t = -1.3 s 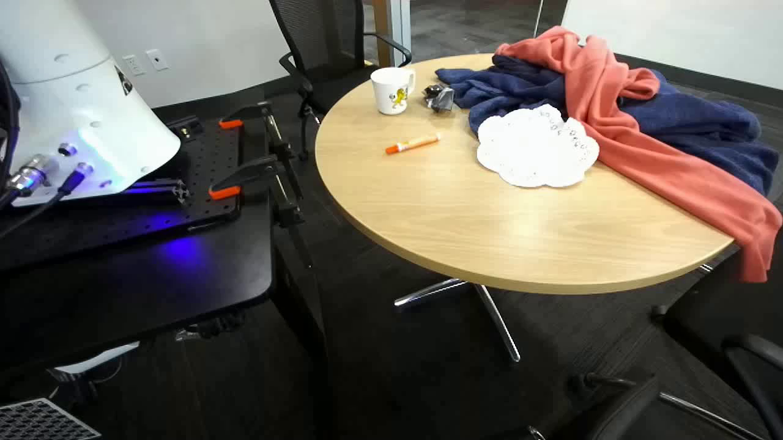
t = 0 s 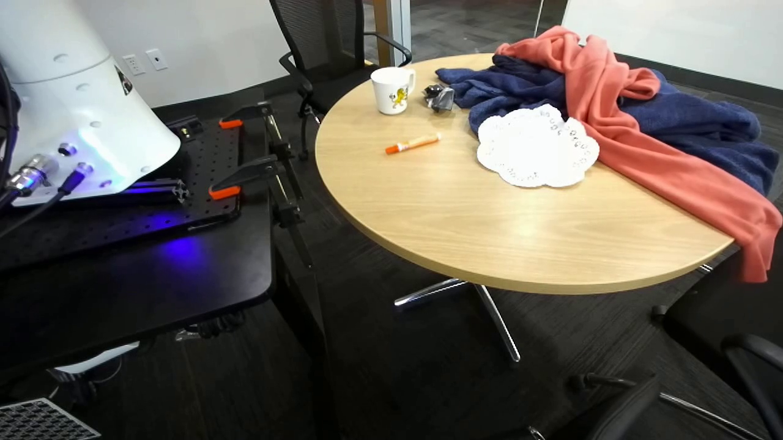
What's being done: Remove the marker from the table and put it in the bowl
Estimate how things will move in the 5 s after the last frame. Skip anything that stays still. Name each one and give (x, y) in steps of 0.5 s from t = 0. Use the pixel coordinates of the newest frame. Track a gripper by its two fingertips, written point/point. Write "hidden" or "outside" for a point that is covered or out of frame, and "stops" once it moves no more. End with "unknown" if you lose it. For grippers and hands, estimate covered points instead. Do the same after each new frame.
gripper: outside (416, 35)/(393, 25) (436, 75)/(413, 64) (440, 96)/(418, 84) (440, 97)/(419, 86) (431, 108)/(411, 95) (430, 122)/(412, 108) (430, 135)/(412, 119) (429, 142)/(412, 126) (423, 146)/(415, 138) (421, 143)/(418, 140)

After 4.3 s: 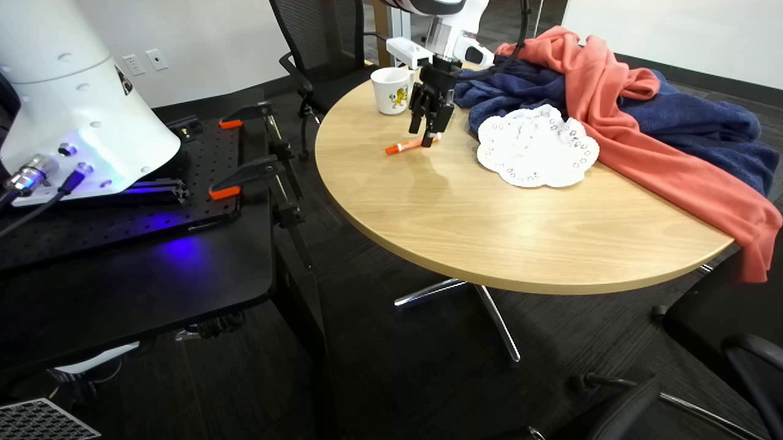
orange marker: (414, 144) (417, 138) (419, 127) (417, 83) (413, 42) (397, 26) (391, 32) (393, 45) (391, 56) (393, 82) (393, 82)
gripper: (426, 146)/(413, 133) (420, 145)/(417, 141) (429, 128)/(425, 125) (432, 76)/(427, 74) (418, 36)/(413, 35) (402, 19)/(396, 18) (395, 23)/(390, 22) (400, 38)/(394, 37) (398, 51)/(392, 50) (402, 58)/(389, 55) (414, 43)/(384, 39)

